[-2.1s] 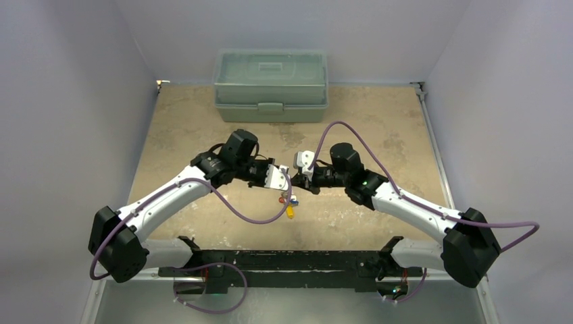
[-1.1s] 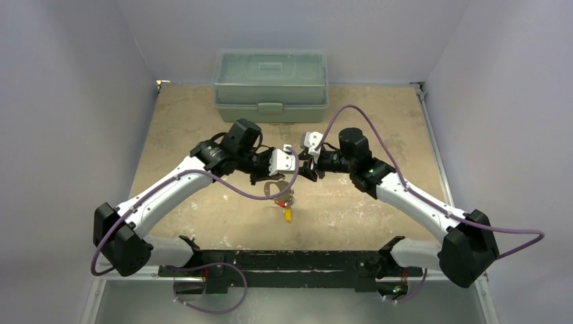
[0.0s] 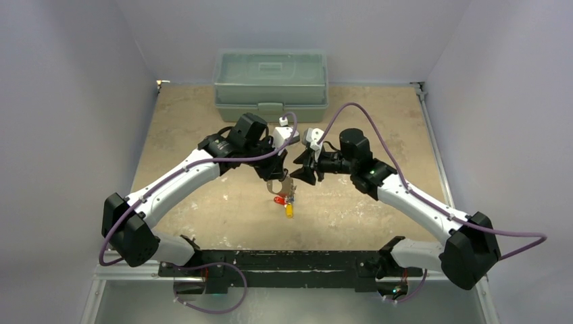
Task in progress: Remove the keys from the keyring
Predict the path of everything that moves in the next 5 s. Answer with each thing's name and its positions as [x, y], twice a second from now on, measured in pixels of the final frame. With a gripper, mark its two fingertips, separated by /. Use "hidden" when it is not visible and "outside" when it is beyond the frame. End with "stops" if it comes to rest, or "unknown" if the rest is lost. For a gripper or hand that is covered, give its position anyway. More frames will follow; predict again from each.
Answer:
robot's right gripper: [290, 174]/[293, 162] [287, 179]/[289, 167] [289, 177]/[290, 173] [290, 176]/[290, 176] [290, 176]/[291, 176] [291, 178]/[291, 176] [289, 185]/[290, 174] [286, 177]/[287, 170] [287, 174]/[287, 174] stops

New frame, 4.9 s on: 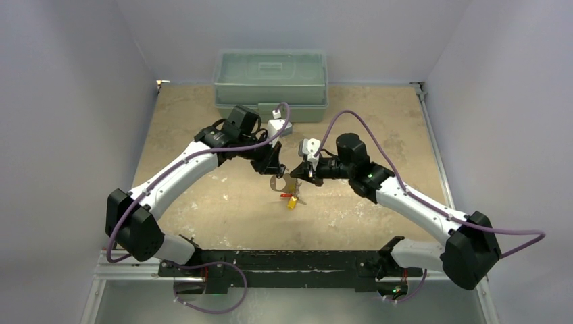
robot's right gripper: [290, 174]/[290, 174] [290, 177]/[290, 173] [288, 180]/[290, 170] [287, 175]/[289, 165] [284, 172]/[286, 163] [284, 169]/[285, 165] [285, 168]/[286, 168] [286, 173]/[287, 166] [295, 177]/[301, 156] [293, 179]/[297, 160] [291, 173]/[293, 163]

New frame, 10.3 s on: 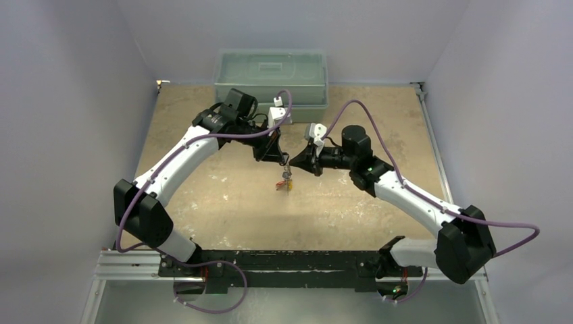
metal keyring plate with colored key tags: [286, 179] [286, 179] [289, 180] [300, 177] [312, 177] [311, 185] [308, 189] stops
key with black tag: [285, 157] [283, 151] [277, 150] [258, 152] [240, 160] [235, 171] [233, 176] [233, 183] [234, 187] stops
robot's left gripper: [285, 159]/[285, 160] [283, 154]/[284, 155] [282, 152]/[282, 153] [258, 154]/[259, 155] [240, 162]/[241, 163] [235, 173]/[236, 173] [234, 178]/[235, 179] [234, 182]/[235, 182] [231, 183]/[236, 187] [221, 150]/[237, 164] [180, 127]/[202, 132]
robot's right gripper: [289, 162]/[289, 162] [290, 164]/[290, 164] [291, 166]/[291, 165] [304, 162]/[304, 162] [317, 158]/[317, 157] [295, 179]/[295, 179] [287, 182]/[287, 182] [287, 187]/[287, 186] [285, 188]/[289, 177] [313, 151]/[328, 130] [368, 135]/[390, 128]

